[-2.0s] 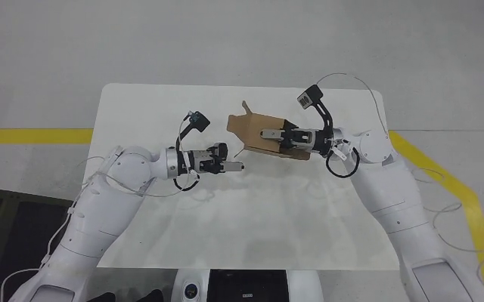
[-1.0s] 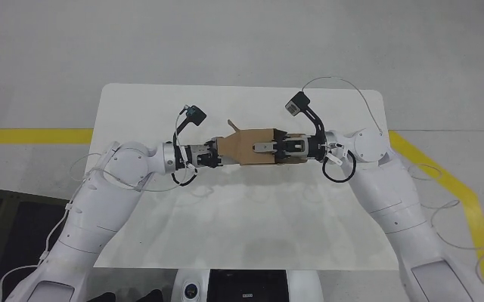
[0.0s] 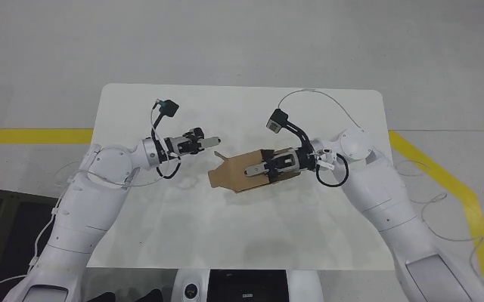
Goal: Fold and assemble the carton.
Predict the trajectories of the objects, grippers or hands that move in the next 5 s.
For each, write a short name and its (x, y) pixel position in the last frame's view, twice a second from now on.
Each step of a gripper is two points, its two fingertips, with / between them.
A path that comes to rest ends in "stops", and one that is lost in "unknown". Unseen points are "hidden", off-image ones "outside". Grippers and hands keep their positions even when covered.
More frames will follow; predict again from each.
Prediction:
brown cardboard carton: (250, 170) (248, 162) (247, 160) (256, 155) (255, 155) (253, 154) (254, 154) (254, 153) (253, 153) (256, 150) (259, 146)
robot's left gripper: (202, 136)/(218, 140) (210, 144)/(225, 152) (214, 144)/(229, 154) (204, 139)/(219, 146) (198, 132)/(216, 143) (200, 134)/(221, 145) (198, 130)/(219, 140) (204, 130)/(224, 145) (201, 131)/(222, 143) (199, 127)/(218, 141) (204, 138)/(224, 145)
robot's right gripper: (245, 173)/(245, 173) (245, 160)/(245, 161) (240, 163)/(240, 163) (249, 155)/(249, 155) (248, 158)/(248, 158) (248, 156)/(248, 156) (248, 155)/(248, 155) (248, 154)/(248, 154) (246, 154)/(246, 154) (250, 150)/(250, 150) (251, 145)/(251, 145)

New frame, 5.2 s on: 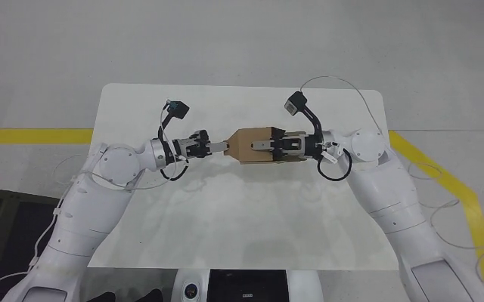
brown cardboard carton: (260, 145) (260, 146) (258, 149) (258, 154) (258, 158) (251, 159) (247, 160) stops
robot's left gripper: (207, 139)/(227, 146) (212, 139)/(231, 146) (218, 140)/(235, 149) (219, 139)/(235, 148) (197, 122)/(216, 142) (191, 124)/(210, 160) (196, 129)/(210, 173) (212, 134)/(221, 182) (224, 134)/(228, 181) (230, 135)/(234, 181) (229, 135)/(234, 181)
robot's right gripper: (251, 146)/(251, 146) (249, 147)/(249, 147) (247, 148)/(246, 148) (247, 147)/(247, 147) (248, 156)/(248, 156) (239, 156)/(239, 157) (240, 147)/(247, 161) (264, 147)/(265, 160) (273, 154)/(271, 165) (264, 168)/(265, 183) (255, 159)/(258, 175)

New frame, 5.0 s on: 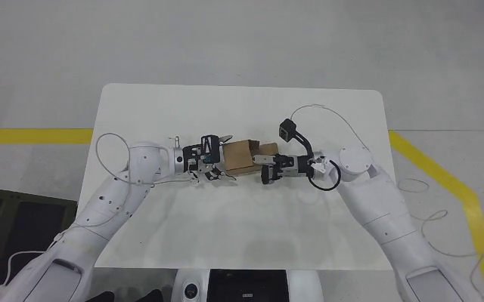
robot's left gripper: (229, 135)/(234, 181) (225, 131)/(234, 175) (221, 132)/(233, 175) (227, 133)/(240, 174) (229, 130)/(241, 171) (229, 133)/(238, 176) (228, 133)/(237, 176) (226, 134)/(236, 176) stops
robot's right gripper: (255, 159)/(258, 175) (263, 144)/(266, 162) (267, 141)/(269, 159) (270, 141)/(266, 159) (258, 144)/(256, 161) (245, 145)/(245, 162) (251, 143)/(248, 159) (262, 135)/(261, 150) (252, 148)/(253, 160) (243, 145)/(242, 160) (238, 146)/(237, 162)

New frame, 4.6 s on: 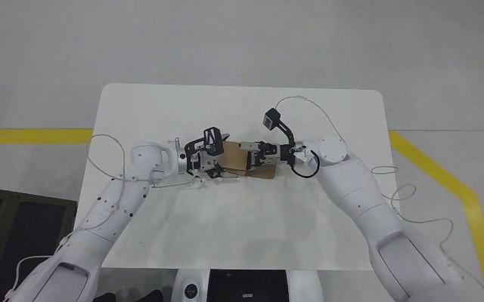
robot's right gripper: (241, 145)/(241, 161) (238, 146)/(237, 161) (257, 140)/(256, 156) (277, 148)/(278, 165) (272, 153)/(274, 169) (272, 148)/(268, 163) (263, 156)/(266, 164) (260, 154)/(261, 162) (261, 148)/(253, 163) (250, 150)/(245, 165) (249, 150)/(246, 164)

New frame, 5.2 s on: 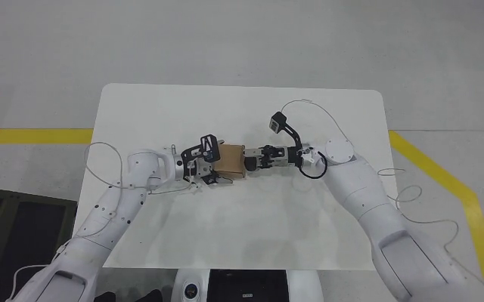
robot's left gripper: (221, 142)/(231, 183) (221, 142)/(230, 184) (220, 142)/(230, 184) (220, 142)/(230, 184) (220, 143)/(230, 184) (221, 142)/(230, 184) (221, 143)/(231, 185) (222, 144)/(231, 186) (221, 144)/(231, 186) (220, 142)/(230, 184) (200, 132)/(215, 173)
robot's right gripper: (245, 152)/(245, 162) (244, 159)/(246, 166) (245, 159)/(246, 166) (246, 162)/(247, 166) (247, 164)/(249, 168) (242, 165)/(243, 167) (242, 161)/(244, 165) (248, 171)/(248, 171) (242, 176)/(242, 176) (245, 171)/(245, 172) (257, 158)/(257, 159)

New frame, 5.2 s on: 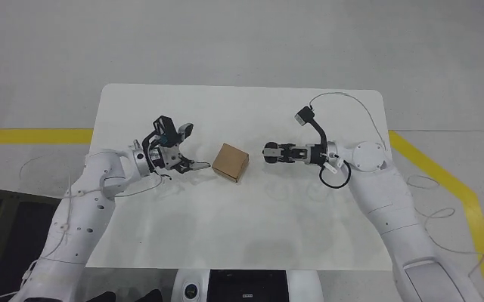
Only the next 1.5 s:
robot's left gripper: (191, 125)/(209, 167) (165, 107)/(194, 140) (149, 96)/(177, 130) (141, 89)/(172, 122)
robot's right gripper: (263, 152)/(263, 153) (293, 132)/(293, 123) (325, 104)/(332, 95) (327, 102)/(334, 94)

